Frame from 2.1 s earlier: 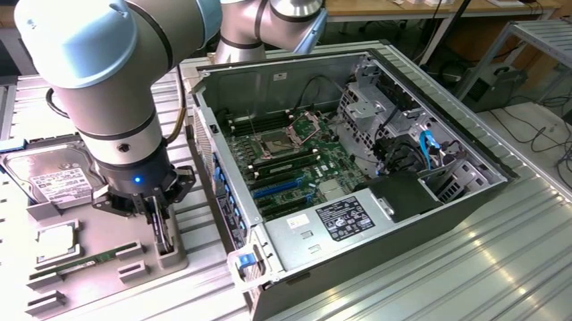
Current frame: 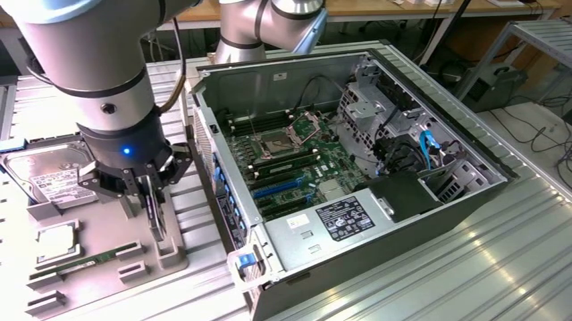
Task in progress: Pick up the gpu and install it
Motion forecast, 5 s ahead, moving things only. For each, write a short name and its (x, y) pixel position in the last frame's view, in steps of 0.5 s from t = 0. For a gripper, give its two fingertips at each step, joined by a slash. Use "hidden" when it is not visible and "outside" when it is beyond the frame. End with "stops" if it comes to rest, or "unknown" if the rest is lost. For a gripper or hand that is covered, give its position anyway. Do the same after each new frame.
graphics card: (151, 203) (149, 199) (148, 195) (146, 191) (145, 186) (143, 182) (141, 177) (139, 168) (136, 159) (134, 151) (132, 144)
gripper: (161, 200)/(148, 203) (160, 196)/(147, 199) (158, 192)/(145, 195) (157, 187)/(143, 190) (155, 182)/(141, 186) (154, 178)/(140, 181) (152, 172)/(138, 176) (150, 167)/(136, 171) (147, 157)/(132, 161) (146, 152)/(130, 155) (143, 145)/(127, 148)

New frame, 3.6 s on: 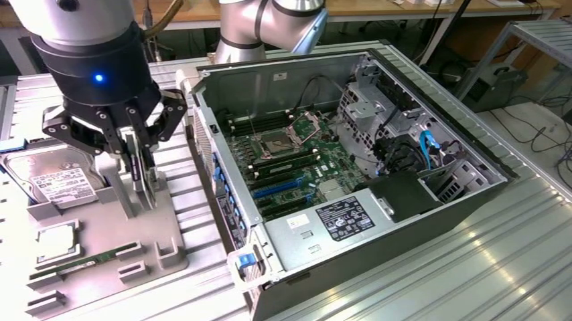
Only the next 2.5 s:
graphics card: (138, 165) (136, 157) (134, 150) (131, 143) (129, 136) (127, 130)
gripper: (150, 165)/(135, 168) (147, 156)/(131, 160) (145, 151)/(129, 154) (143, 143)/(126, 147) (141, 137)/(124, 140) (139, 131)/(122, 134)

